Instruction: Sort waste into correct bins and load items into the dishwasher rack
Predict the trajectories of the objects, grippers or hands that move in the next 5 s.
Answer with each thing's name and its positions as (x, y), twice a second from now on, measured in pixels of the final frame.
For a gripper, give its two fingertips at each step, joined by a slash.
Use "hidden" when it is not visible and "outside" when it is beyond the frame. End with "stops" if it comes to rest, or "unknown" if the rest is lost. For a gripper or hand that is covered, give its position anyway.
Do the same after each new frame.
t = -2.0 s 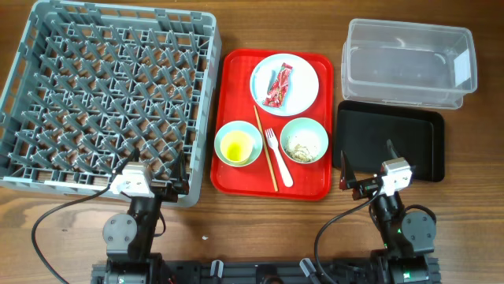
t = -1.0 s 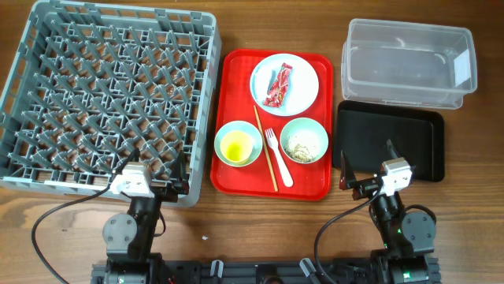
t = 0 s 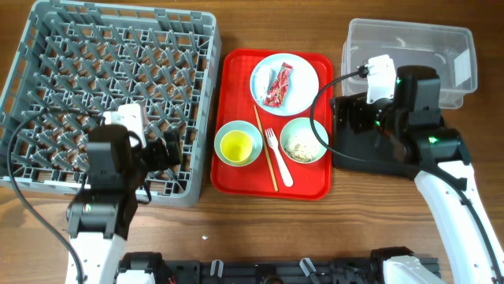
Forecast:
crumpled white napkin: (263, 80) (263, 80) (282, 70) (301, 60) (349, 54) (382, 71) stops
red snack wrapper: (278, 85) (278, 85) (282, 86) (285, 87) (289, 87) (290, 87) (294, 87) (317, 82) (344, 76) (365, 72) (365, 72)
light green bowl: (304, 140) (304, 140) (304, 140) (304, 140) (304, 140) (304, 140) (304, 140) (304, 140) (304, 140) (308, 139) (325, 131)
rice and food scraps: (302, 148) (302, 148) (302, 148) (302, 148) (302, 148) (302, 148) (302, 148) (302, 148) (302, 148) (306, 147) (327, 140)
robot's right gripper: (330, 102)/(369, 92) (291, 84)/(329, 73) (250, 69)/(276, 68) (266, 83)/(271, 83) (355, 42)/(355, 42) (283, 60)/(303, 53) (289, 88)/(290, 88) (393, 49)/(393, 49) (324, 83)/(347, 87) (279, 125)/(298, 130) (285, 133)/(288, 134)

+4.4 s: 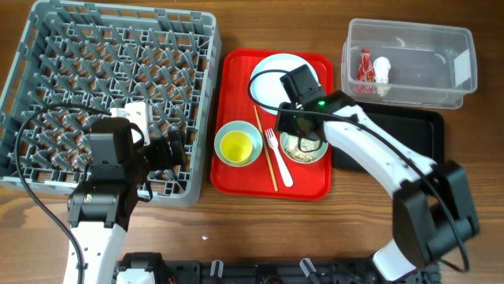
light green bowl: (304, 140) (322, 133) (339, 125) (342, 118) (336, 110) (329, 102) (298, 77) (281, 97) stops
rice and food scraps: (302, 148) (323, 141) (344, 134) (358, 133) (368, 136) (377, 139) stops
yellow cup: (236, 147) (236, 147) (236, 147) (236, 147) (236, 147) (236, 147) (236, 147) (236, 147) (236, 147) (242, 121) (234, 93)
robot's left gripper: (142, 138)/(182, 134) (142, 138)/(182, 134) (142, 138)/(182, 134) (142, 138)/(182, 134) (142, 138)/(182, 134) (142, 138)/(182, 134) (142, 138)/(182, 134) (142, 138)/(182, 134) (142, 138)/(182, 134) (143, 137)/(183, 134) (205, 95)/(227, 120)
robot's right gripper: (281, 122)/(300, 127) (283, 131)/(291, 134) (296, 116)/(297, 116) (363, 110)/(363, 110) (402, 97)/(402, 97) (346, 99)/(346, 99) (286, 78)/(286, 78) (266, 115)/(274, 111) (245, 140)/(259, 135) (257, 119)/(257, 119) (246, 92)/(246, 92)

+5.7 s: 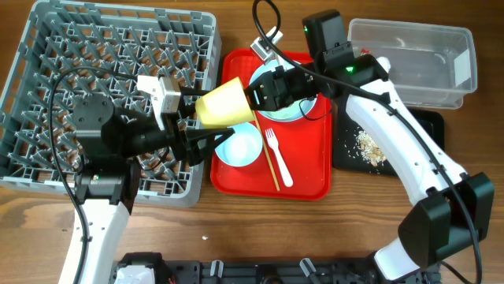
yellow cup: (225, 105) (220, 108) (220, 107) (193, 104) (126, 121) (124, 144) (130, 144) stops
light blue bowl: (238, 144) (238, 144) (238, 144) (238, 144) (238, 144) (238, 144) (238, 144) hidden hidden hidden (160, 64)
robot's left gripper: (216, 96)/(229, 130) (217, 98)/(229, 130) (219, 101)/(227, 126) (190, 100)/(200, 106) (109, 133)/(123, 126) (116, 155)/(133, 144) (126, 102)/(163, 90) (253, 135)/(283, 148) (259, 153)/(264, 155) (264, 118)/(264, 118) (157, 58)/(157, 58)
robot's right gripper: (234, 105)/(234, 105) (229, 109)/(229, 109) (229, 109)/(229, 109) (254, 93)/(261, 95) (346, 97)/(366, 98) (345, 97)/(368, 98) (348, 97)/(379, 102) (376, 88)/(413, 108) (375, 92)/(411, 111) stops

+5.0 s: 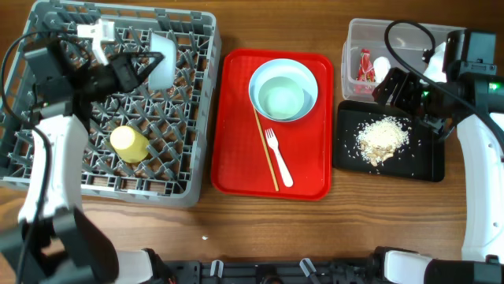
light green bowl: (281, 97) (281, 97) (281, 97) (281, 97) (281, 97) (281, 96) (282, 94) (264, 85) (212, 62) (173, 49) (163, 56)
light blue bowl: (162, 62) (142, 83) (130, 95) stops
robot's left gripper: (160, 57)/(160, 57) (129, 73)/(129, 71) (92, 89)/(93, 69) (157, 21)/(191, 8) (258, 29)/(298, 33) (288, 90)/(316, 97) (294, 105)/(298, 106) (300, 94)/(300, 94) (210, 23)/(210, 23) (181, 37)/(181, 37) (145, 47)/(148, 27)
robot's right gripper: (375, 93)/(411, 112) (375, 93)/(411, 112) (374, 93)/(411, 113) (376, 96)/(414, 115) (380, 104)/(420, 123) stops

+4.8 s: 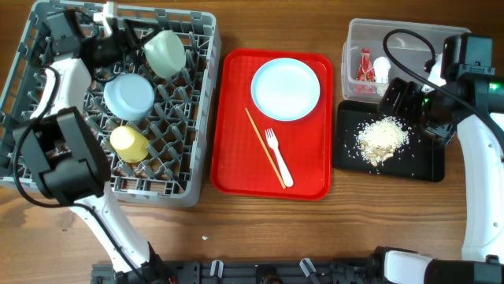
light green bowl: (165, 54) (157, 61) stops
wooden chopstick: (266, 148) (266, 148) (266, 148) (266, 148) (263, 146) (249, 132) (205, 100) (193, 105) (188, 107) stops
robot's left gripper: (159, 44)/(161, 30) (124, 45)/(135, 23) (194, 71)/(230, 58) (235, 152)/(267, 139) (244, 155)/(265, 149) (253, 149)/(253, 149) (197, 90)/(197, 90) (180, 96)/(199, 100) (242, 106)/(263, 107) (266, 155)/(287, 154) (273, 156)/(280, 156)

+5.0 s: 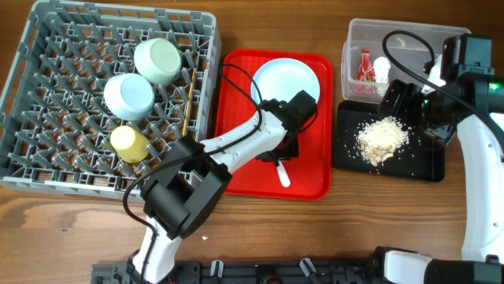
white plastic fork: (278, 157) (276, 159) (261, 149) (196, 99) (189, 112) (190, 118) stops
light blue plate: (285, 89) (285, 89) (285, 89) (285, 89) (285, 89) (285, 89) (278, 90) (265, 93) (256, 92) stops
robot's left gripper: (273, 156)/(280, 156) (277, 156)/(279, 156) (273, 149)/(273, 149) (182, 79)/(182, 79) (185, 91)/(201, 93) (286, 79)/(307, 96) (288, 114)/(297, 123) (287, 116)/(287, 116) (289, 90)/(289, 90) (272, 110)/(285, 122) (279, 117)/(279, 117)

